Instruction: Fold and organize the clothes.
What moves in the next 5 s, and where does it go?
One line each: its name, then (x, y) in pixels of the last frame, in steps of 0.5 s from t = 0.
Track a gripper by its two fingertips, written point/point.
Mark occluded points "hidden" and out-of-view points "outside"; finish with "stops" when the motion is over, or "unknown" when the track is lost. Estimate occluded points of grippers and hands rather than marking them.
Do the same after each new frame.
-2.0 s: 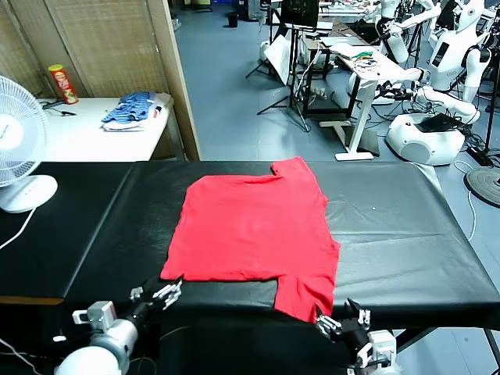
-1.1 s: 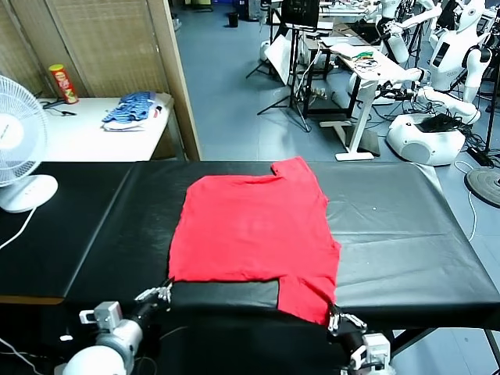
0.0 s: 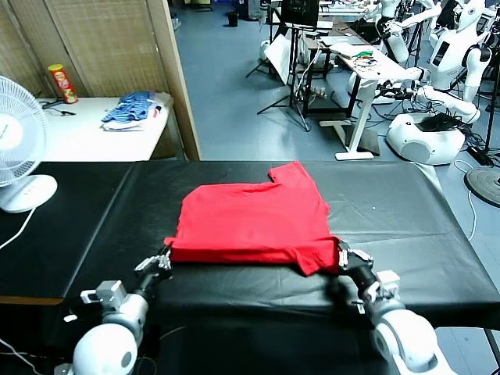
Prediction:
red T-shirt: (252, 223) (251, 219) (251, 219) (251, 219) (255, 233) (252, 247) stops
robot's left gripper: (172, 246)/(174, 246) (170, 234)/(173, 234) (161, 248)/(189, 247) (170, 255)/(184, 254) (166, 270)/(169, 270) (156, 290)/(162, 290) (140, 273)/(173, 274) (156, 217)/(184, 215) (174, 207)/(198, 204) (186, 208)/(200, 207) (190, 202)/(192, 202)
robot's right gripper: (328, 230)/(326, 230) (324, 223)/(311, 226) (334, 244)/(308, 252) (326, 254)/(323, 255) (333, 279)/(331, 280) (339, 288)/(325, 291) (357, 232)/(325, 239) (339, 188)/(312, 192) (318, 187)/(294, 189) (310, 191)/(296, 192) (304, 187)/(302, 187)

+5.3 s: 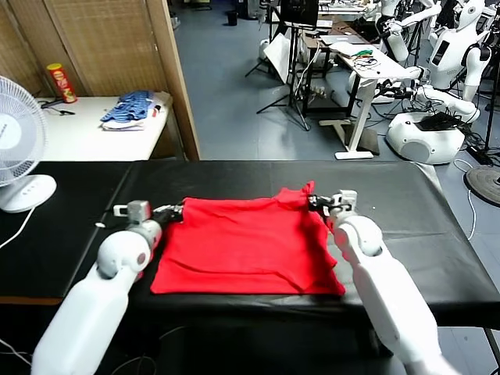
red T-shirt: (248, 245) (248, 256) (250, 264) (250, 265) (250, 266) (250, 266) (247, 259) (246, 259) (245, 259) (244, 259) (218, 256)
robot's left gripper: (185, 202)/(187, 202) (178, 226)/(180, 227) (174, 252)/(177, 253) (168, 256)/(182, 259) (164, 241)/(193, 241) (174, 247)/(181, 246) (174, 233)/(177, 233) (157, 226)/(175, 227) (150, 248)/(178, 245) (167, 255)/(180, 254) (148, 247)/(152, 247)
robot's right gripper: (309, 199)/(307, 199) (319, 232)/(317, 232) (321, 248)/(319, 248) (338, 241)/(317, 246) (336, 221)/(309, 224) (315, 231)/(311, 232) (318, 230)/(316, 230) (338, 226)/(310, 229) stops

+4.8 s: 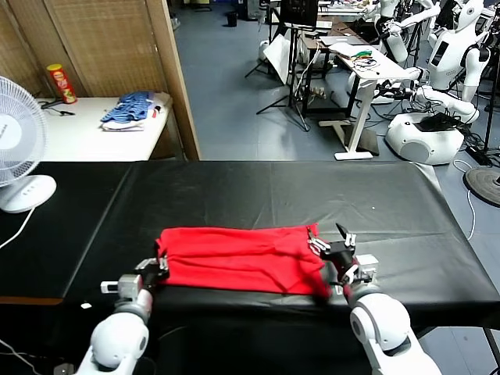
red T-shirt: (241, 259) (184, 252) (212, 252) (219, 252) (220, 254) (220, 255) (220, 255) (220, 255) (220, 255) (216, 254) (212, 252)
robot's left gripper: (168, 251)/(171, 251) (108, 234)/(112, 235) (182, 230)/(185, 230) (236, 231)/(239, 231) (233, 233)/(252, 232) (185, 231)/(214, 232) (169, 241)/(197, 238) (174, 252)/(194, 240) (182, 248)/(186, 245) (179, 245)/(183, 242) (178, 255)/(194, 242)
robot's right gripper: (334, 224)/(305, 228) (334, 227)/(304, 231) (342, 232)/(311, 235) (339, 233)/(309, 236) (317, 231)/(288, 237) (269, 230)/(242, 241) (274, 226)/(247, 237) (285, 212)/(256, 216) (291, 210)/(261, 213) (295, 213)/(265, 217) (295, 214)/(265, 217)

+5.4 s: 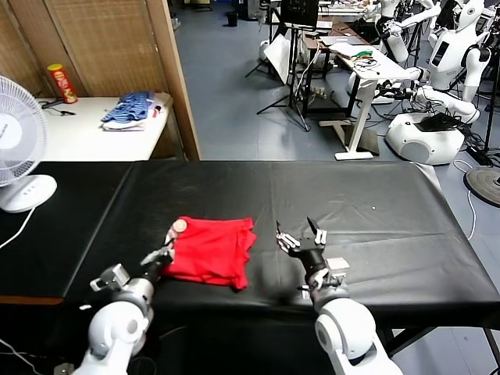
red T-shirt: (209, 252) (171, 245) (133, 238) (152, 246) (166, 250) (166, 250) (170, 249) (196, 245) (234, 240) stops
robot's left gripper: (180, 245)/(182, 244) (112, 229)/(115, 229) (92, 206)/(96, 207) (193, 234)/(205, 235) (180, 223)/(211, 227) (155, 233)/(188, 235) (146, 240)/(180, 240) (144, 244)/(178, 244) (145, 248)/(178, 247) (141, 253)/(175, 252) (146, 283)/(180, 284)
robot's right gripper: (301, 218)/(271, 221) (315, 235)/(285, 239) (315, 239)/(284, 243) (307, 240)/(277, 245) (247, 248)/(220, 252) (209, 243)/(188, 238) (207, 237)/(198, 236) (217, 224)/(214, 225) (258, 211)/(255, 216) (312, 215)/(286, 233) (348, 287)/(313, 292)

